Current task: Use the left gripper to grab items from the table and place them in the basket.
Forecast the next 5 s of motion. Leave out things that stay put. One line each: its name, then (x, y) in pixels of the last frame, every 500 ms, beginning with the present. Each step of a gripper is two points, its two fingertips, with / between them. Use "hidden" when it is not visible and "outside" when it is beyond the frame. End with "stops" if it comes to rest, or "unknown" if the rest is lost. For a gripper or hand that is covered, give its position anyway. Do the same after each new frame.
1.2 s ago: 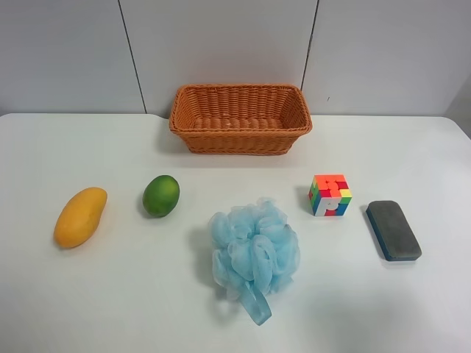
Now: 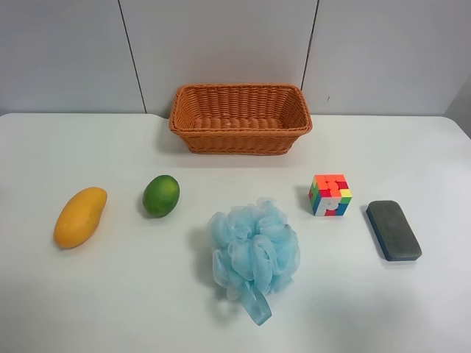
green lime: (161, 196) (161, 196) (161, 196) (161, 196) (161, 197) (162, 144) (198, 46) (221, 93) (246, 111) (260, 123) (264, 124)
black robot gripper: outside (88, 148)/(147, 160) (136, 182)/(186, 195) (141, 193)/(183, 204) (145, 204)/(180, 213) (146, 151)/(182, 161) (181, 64)/(215, 67) (210, 108)/(236, 108) (209, 108)/(238, 114) (175, 79)/(219, 100) outside

